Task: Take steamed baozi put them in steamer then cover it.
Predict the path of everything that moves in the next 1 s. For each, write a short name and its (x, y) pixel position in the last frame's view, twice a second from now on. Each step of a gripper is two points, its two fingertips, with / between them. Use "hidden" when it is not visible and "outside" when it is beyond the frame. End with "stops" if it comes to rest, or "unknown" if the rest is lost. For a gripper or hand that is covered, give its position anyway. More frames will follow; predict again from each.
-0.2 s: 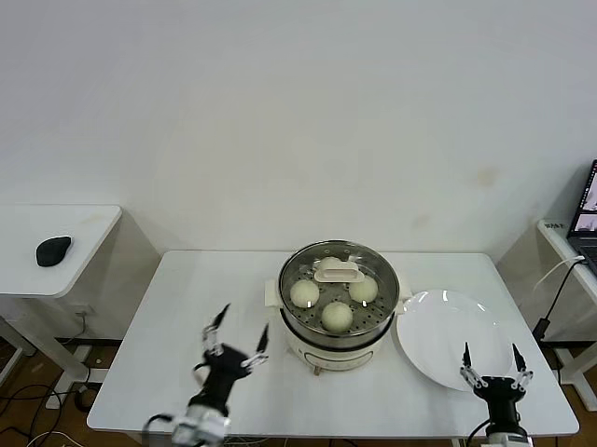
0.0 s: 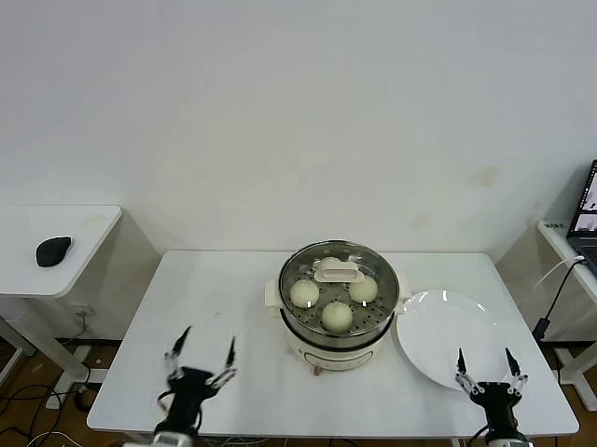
robot's left gripper: (199, 325)/(242, 337) (147, 370)/(192, 370) (141, 390)/(185, 387)
robot's right gripper: (512, 352)/(468, 351) (486, 371)/(444, 373) (466, 385)/(425, 391)

